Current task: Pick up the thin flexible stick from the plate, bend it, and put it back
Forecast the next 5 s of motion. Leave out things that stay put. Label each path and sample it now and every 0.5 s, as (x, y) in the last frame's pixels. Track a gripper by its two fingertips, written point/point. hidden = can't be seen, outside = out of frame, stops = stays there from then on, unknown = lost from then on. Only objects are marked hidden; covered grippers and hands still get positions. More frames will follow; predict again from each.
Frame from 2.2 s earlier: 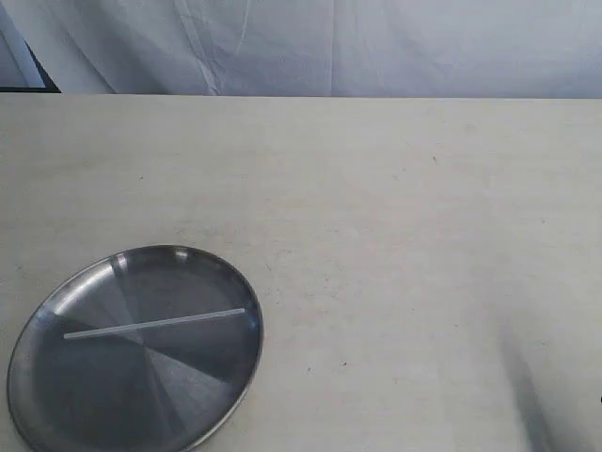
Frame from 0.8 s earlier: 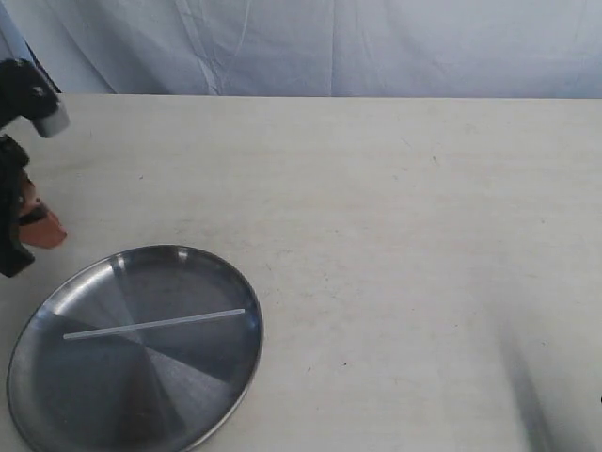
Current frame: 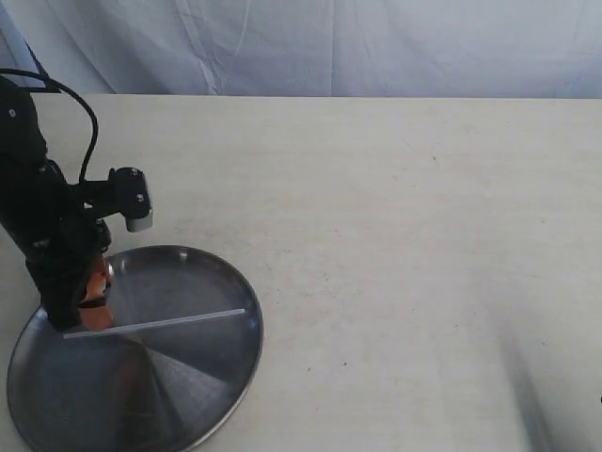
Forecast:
thin translucent glow stick: (154, 324) (154, 324) (154, 324) (154, 324) (155, 322) (161, 314) (168, 302) (172, 299) (179, 289) (184, 265) (193, 241)
robot's left gripper: (105, 292)/(105, 331) (85, 319)/(76, 361) (84, 319)/(74, 362) (89, 323)/(81, 366) (91, 340)/(90, 343) (102, 341)/(101, 345) (106, 326)/(106, 329) (109, 329)/(109, 332) (119, 325)/(119, 328) (125, 301)/(125, 304) (137, 277)/(138, 280)
robot's right gripper: outside outside outside outside outside outside outside outside outside (600, 243)/(589, 272) (472, 113)/(484, 141)

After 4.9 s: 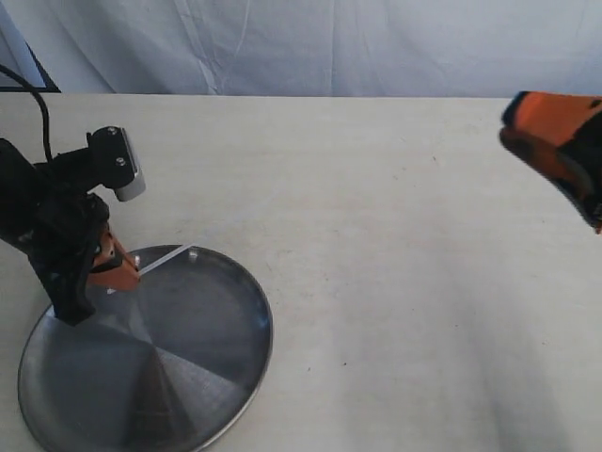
thin translucent glow stick: (190, 246) (205, 220) (207, 211) (208, 206) (219, 202) (221, 202) (220, 193) (218, 192) (210, 195) (219, 182) (231, 165)
robot's left gripper: (134, 282)/(134, 285) (156, 258)/(157, 261) (157, 252)/(158, 256) (160, 251)/(161, 254) (176, 251)/(177, 254) (178, 255)/(179, 258) (181, 253)/(182, 256) (185, 256)/(187, 263) (182, 259)/(183, 263) (194, 246)/(196, 250) (215, 229)/(215, 235)
robot's right gripper: (512, 105)/(521, 136) (287, 141)/(312, 159) (246, 178)/(286, 193) (238, 147)/(281, 163) (238, 147)/(281, 163) (246, 148)/(281, 160) (255, 124)/(259, 126) (249, 125)/(252, 126) (244, 126)/(247, 127) (241, 107)/(244, 109) (253, 85)/(256, 87)

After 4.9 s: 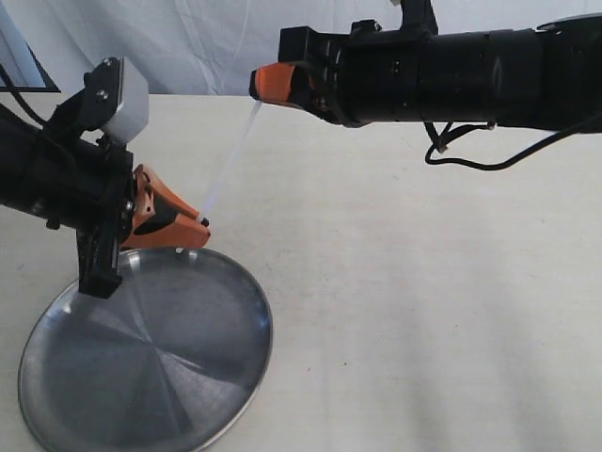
thin translucent glow stick: (229, 169) (241, 149) (250, 129) (259, 131) (255, 139) (251, 147) (247, 155) (243, 171) (238, 187) (238, 191) (238, 195)
robot's left gripper: (211, 236)/(211, 241) (233, 213)/(233, 220) (255, 174)/(255, 181) (258, 149)/(258, 155) (260, 107)/(262, 113) (248, 95)/(250, 101) (238, 107)/(240, 112) (239, 129)/(241, 134) (241, 153)/(243, 158) (242, 160)/(243, 165) (242, 165)/(244, 170)
robot's right gripper: (249, 89)/(252, 90) (257, 79)/(260, 80) (258, 86)/(262, 87) (263, 119)/(266, 119) (252, 157)/(255, 156) (249, 183)/(252, 182) (242, 197)/(244, 196) (239, 209)/(241, 206) (232, 220)/(232, 215) (230, 218)/(230, 213) (233, 226)/(232, 220)

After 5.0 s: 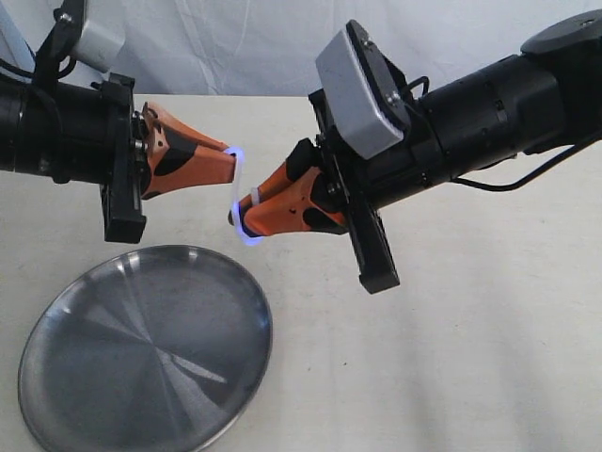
thin translucent glow stick: (238, 195) (243, 199) (244, 201) (244, 203) (252, 215) (257, 221) (258, 222) (266, 224) (284, 235) (291, 251) (295, 257)
robot's left gripper: (242, 165)/(244, 170) (251, 172)/(252, 176) (250, 175)/(252, 179) (252, 182)/(254, 185) (267, 199)/(269, 200) (277, 216)/(278, 216) (281, 223)/(283, 222) (280, 221)/(282, 221) (275, 236)/(277, 236) (285, 263)/(287, 263) (282, 277)/(284, 277)
robot's right gripper: (233, 226)/(232, 220) (240, 230)/(239, 225) (243, 233)/(242, 228) (243, 234)/(242, 228) (247, 242)/(245, 236) (251, 240)/(250, 235) (257, 239)/(256, 234) (266, 238)/(265, 232) (294, 251)/(292, 246) (289, 281)/(286, 276) (298, 264)/(294, 260)

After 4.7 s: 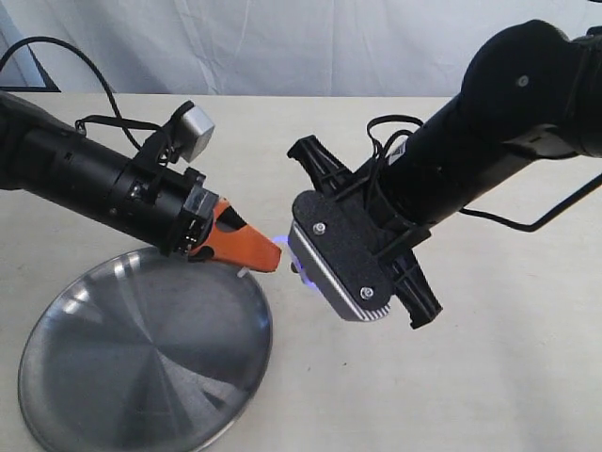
thin translucent glow stick: (293, 258) (295, 257) (297, 256) (299, 254) (284, 238) (274, 240) (265, 240) stops
robot's left gripper: (283, 268)/(285, 267) (283, 284)/(285, 284) (285, 286)/(286, 286) (292, 266)/(293, 266) (275, 232)/(277, 230) (274, 232)/(275, 231) (272, 234)/(274, 233) (272, 236)/(273, 235) (272, 237)/(273, 235) (272, 237)/(273, 235) (272, 231)/(273, 230)
robot's right gripper: (297, 276)/(294, 271) (290, 250)/(287, 247) (287, 239)/(284, 235) (289, 237)/(287, 232) (278, 255)/(278, 250) (263, 262)/(262, 257) (258, 267)/(256, 262) (257, 269)/(255, 264) (257, 270)/(254, 265) (256, 270)/(254, 265) (265, 270)/(265, 265)

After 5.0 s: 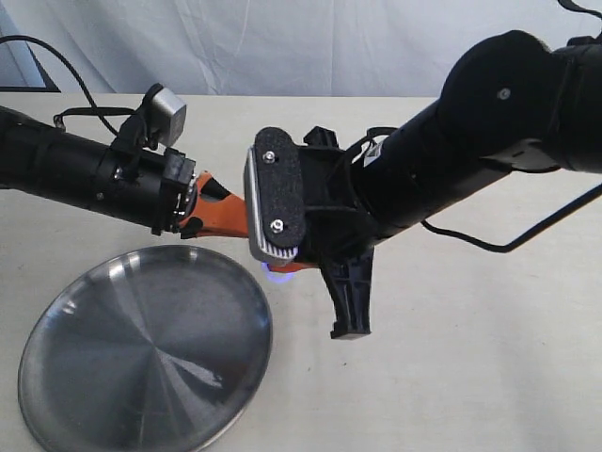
thin translucent glow stick: (267, 243) (246, 243) (225, 243) (195, 254) (152, 282) (114, 324) (87, 365) stops
robot's left gripper: (272, 231)/(273, 230) (273, 225)/(274, 224) (256, 256)/(258, 255) (136, 276)/(138, 276) (110, 300)/(113, 301) (100, 298)/(126, 300) (116, 284)/(141, 284) (108, 187)/(108, 187) outside outside outside
robot's right gripper: (265, 270)/(265, 265) (275, 276)/(285, 241) (351, 181)/(381, 138) (377, 177)/(408, 135) (371, 172)/(402, 130) (370, 171)/(402, 130) (369, 171)/(402, 130) (372, 167)/(373, 167) (351, 199)/(351, 199) (357, 188)/(357, 188) (525, 105)/(525, 105)

